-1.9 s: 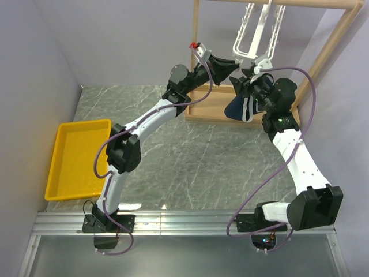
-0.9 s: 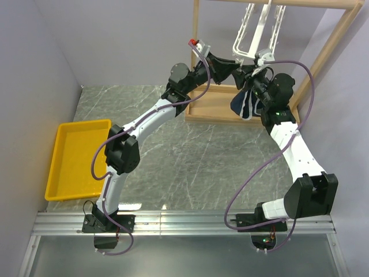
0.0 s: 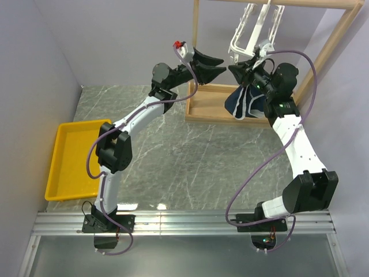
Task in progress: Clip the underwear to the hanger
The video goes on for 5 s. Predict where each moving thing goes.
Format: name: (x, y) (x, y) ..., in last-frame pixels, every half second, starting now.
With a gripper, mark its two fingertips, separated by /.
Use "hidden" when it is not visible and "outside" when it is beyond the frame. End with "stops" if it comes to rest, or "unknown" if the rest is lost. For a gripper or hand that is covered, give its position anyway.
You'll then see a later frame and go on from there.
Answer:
robot's left gripper: (223, 61)/(226, 68) (229, 61)/(230, 69) (230, 57)/(232, 65) (232, 59)/(233, 62) (236, 61)/(236, 61) (239, 62)/(239, 62) (233, 56)/(238, 66) (229, 44)/(234, 52) (233, 52)/(238, 57) (237, 55)/(241, 59) (239, 57)/(239, 57)

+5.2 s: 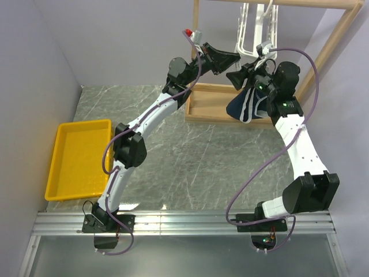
robot's right gripper: (227, 73)/(236, 68) (234, 88)/(243, 79) (239, 122)/(243, 110) (247, 135)/(245, 122) (247, 135)/(245, 121) (246, 128)/(244, 115) (245, 131)/(244, 124) (249, 124)/(251, 121) (250, 121)/(255, 123) stops

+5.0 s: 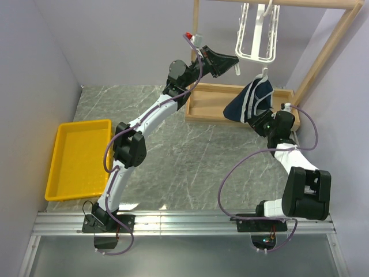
navy underwear with white trim: (250, 101) (253, 101) (252, 100) (248, 100) (248, 98) (245, 96) (240, 97) stops
white clip hanger: (257, 33) (257, 33) (256, 33) (256, 33) (254, 33) (250, 32) (245, 33) (242, 34) stops
wooden rack with tray base: (268, 65) (268, 65) (268, 65) (268, 65) (268, 64) (266, 64) (262, 63) (255, 63) stops
robot's left gripper: (237, 59)/(237, 59) (237, 59)/(237, 59) (236, 60)/(236, 61) (234, 60)/(235, 61) (234, 60)/(235, 61) (235, 61)/(236, 62) (236, 63)/(236, 64) (236, 65)/(236, 66) stops
robot's right gripper: (249, 120)/(252, 123) (249, 116)/(249, 116) (247, 106)/(247, 106) (248, 91)/(248, 91) (247, 85)/(247, 85) (247, 79)/(247, 79) (242, 78)/(242, 78) (242, 77)/(242, 77) stops

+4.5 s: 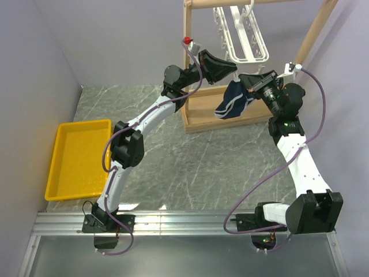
robot's left gripper: (236, 67)/(237, 68) (236, 67)/(236, 68) (236, 67)/(236, 68) (236, 67)/(236, 68) (236, 67)/(236, 69) (235, 68)/(236, 70) (235, 68)/(236, 70) (235, 68)/(235, 70) (237, 71)/(238, 81) (228, 78)/(231, 91) (202, 88)/(208, 99)
robot's right gripper: (240, 75)/(240, 75) (239, 75)/(239, 75) (239, 75)/(239, 75) (239, 74)/(239, 74) (239, 73)/(239, 73) (238, 74)/(238, 74) (238, 74)/(238, 74) (237, 73)/(237, 73) (237, 71)/(237, 71) (237, 68)/(237, 68) (234, 80)/(236, 87)

